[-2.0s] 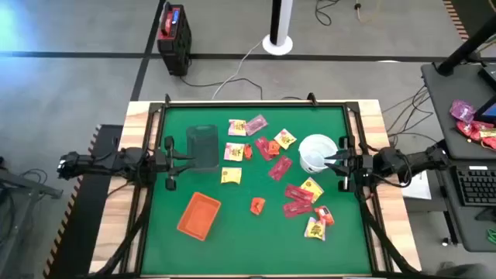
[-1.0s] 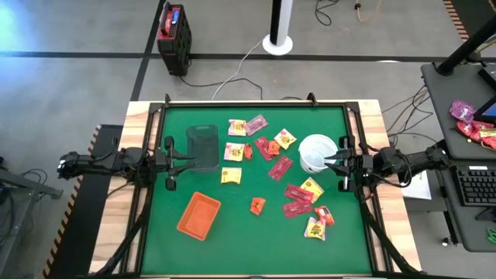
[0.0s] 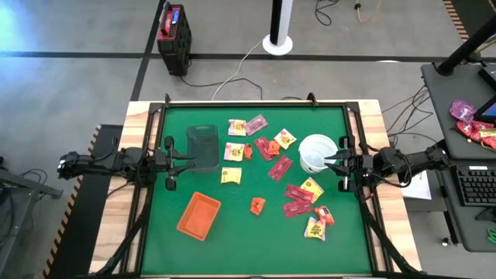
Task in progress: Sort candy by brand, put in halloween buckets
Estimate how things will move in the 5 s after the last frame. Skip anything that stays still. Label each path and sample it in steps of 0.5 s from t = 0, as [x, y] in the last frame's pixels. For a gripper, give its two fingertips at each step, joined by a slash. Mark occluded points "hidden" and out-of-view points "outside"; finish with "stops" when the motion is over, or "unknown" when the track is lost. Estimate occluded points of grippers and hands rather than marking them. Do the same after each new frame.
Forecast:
red candy packet: [298, 194] [298, 194] [298, 194] [298, 194] [298, 194] hidden hidden [299, 194] [295, 196] [282, 201] [269, 206]
robot's left gripper: [196, 159]/[196, 164] [196, 159]/[196, 164] [190, 152]/[190, 156] [185, 147]/[183, 151] [204, 160]/[204, 164] [217, 168]/[216, 172] [231, 168]/[231, 173] [227, 163]/[227, 168] [226, 163]/[226, 168] [229, 171]/[229, 177] [244, 191]/[243, 198]
robot's right gripper: [320, 166]/[320, 162] [320, 166]/[320, 162] [317, 161]/[317, 158] [308, 160]/[309, 157] [313, 192]/[314, 190] [307, 200]/[308, 197] [295, 200]/[296, 196] [290, 195]/[291, 187] [290, 196]/[290, 192] [281, 194]/[281, 194] [258, 201]/[258, 201]

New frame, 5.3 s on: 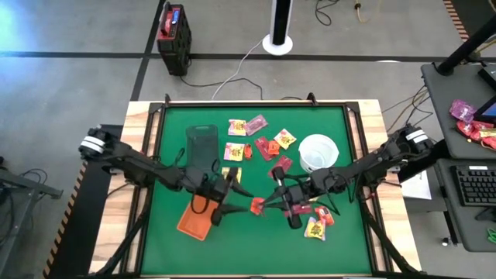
red candy packet: [261, 208] [260, 208] hidden hidden hidden [314, 160] stops
orange wrapped candy: [257, 205] [257, 205] [257, 205] [257, 205] [257, 205] [257, 205] [249, 198] [235, 184] [216, 164] [208, 157] [208, 161]
robot's left gripper: [253, 199]/[249, 212] [259, 198]/[254, 211] [240, 182]/[239, 195] [231, 167]/[232, 181] [232, 169]/[233, 182] [232, 170]/[233, 183] [232, 170]/[233, 183] [230, 166]/[231, 180] [220, 153]/[220, 168] [214, 150]/[215, 165] [215, 152]/[216, 167]
robot's right gripper: [260, 206]/[260, 206] [259, 206]/[259, 206] [293, 144]/[293, 144] [315, 138]/[316, 138] [284, 169]/[288, 162] [257, 209]/[257, 201] [256, 206]/[256, 203] [245, 194]/[245, 194] [215, 159]/[215, 159] [206, 157]/[206, 156] [210, 159]/[212, 153]

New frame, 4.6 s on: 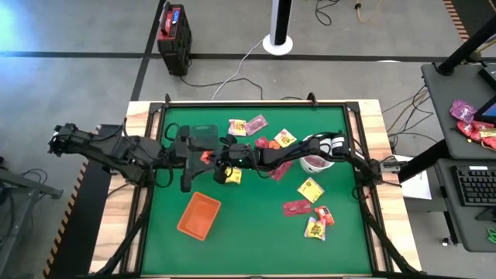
robot's left gripper: [215, 150]/[216, 165] [215, 154]/[216, 169] [229, 175]/[230, 189] [235, 178]/[234, 190] [235, 174]/[234, 186] [237, 177]/[237, 182] [237, 179]/[237, 180] [243, 193]/[243, 193] [240, 181]/[238, 189] [239, 183]/[238, 187] [239, 186]/[239, 186]
robot's right gripper: [206, 157]/[207, 155] [217, 160]/[218, 153] [268, 174]/[268, 167] [276, 176]/[277, 169] stops

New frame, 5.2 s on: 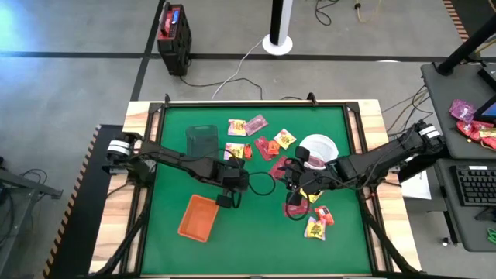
robot's left gripper: [240, 185]/[240, 185] [204, 207]/[204, 207] [203, 216]/[203, 217] [208, 203]/[207, 207] [211, 167]/[210, 171] [201, 155]/[202, 160] [201, 154]/[202, 158] [205, 156]/[206, 161] stops
robot's right gripper: [276, 177]/[277, 170] [276, 176]/[277, 169] [275, 178]/[277, 169] [271, 167]/[275, 159] [258, 138]/[262, 131] [246, 150]/[251, 145] [247, 159]/[252, 154] [248, 160]/[252, 156] [252, 154]/[252, 154] [243, 148]/[248, 144] [244, 155]/[251, 150]

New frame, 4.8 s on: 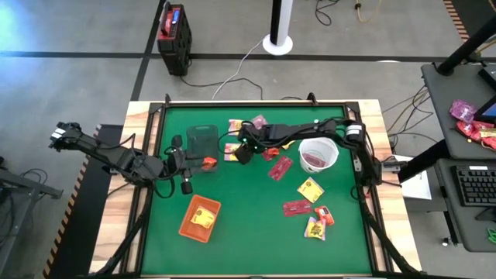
small orange wrapped candy: hidden hidden [246, 158] [241, 177] [232, 180] [223, 165] [213, 151] [206, 145] [200, 150] [197, 153] hidden
robot's left gripper: [208, 158]/[209, 162] [208, 158]/[209, 162] [210, 165]/[210, 170] [223, 171]/[223, 185] [234, 178]/[235, 191] [234, 182]/[234, 183] [214, 149]/[214, 149] [205, 145]/[205, 146] [207, 142]/[209, 146] [213, 135]/[217, 142] [217, 133]/[221, 140]
robot's right gripper: [244, 152]/[251, 146] [246, 155]/[249, 152] [251, 157]/[251, 157] [243, 185]/[243, 185] [240, 188]/[240, 187] [239, 189]/[239, 183] [255, 174]/[259, 163] [270, 177]/[275, 167] [273, 176]/[278, 166] [275, 178]/[278, 168] [274, 175]/[275, 174]

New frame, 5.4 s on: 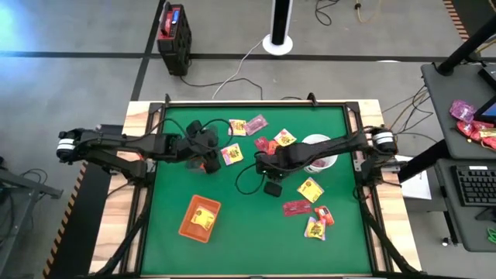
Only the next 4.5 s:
yellow printed candy packet: [311, 190] [311, 190] [311, 190] hidden hidden hidden [309, 189] [305, 187] [283, 181] [254, 176]
robot's left gripper: [219, 139]/[222, 146] [220, 148]/[222, 154] [220, 154]/[222, 160] [220, 161]/[222, 168] [219, 164]/[221, 171] [219, 164]/[221, 171] [219, 164]/[221, 171] [220, 164]/[222, 171] [230, 178]/[230, 185] [236, 176]/[237, 186]
robot's right gripper: [271, 175]/[271, 175] [275, 161]/[276, 161] [314, 147]/[314, 147] [311, 149]/[315, 146] [299, 171]/[306, 165] [313, 195]/[320, 188] [314, 196]/[322, 190] [313, 195]/[316, 192] [292, 188]/[292, 188] [256, 170]/[256, 170]

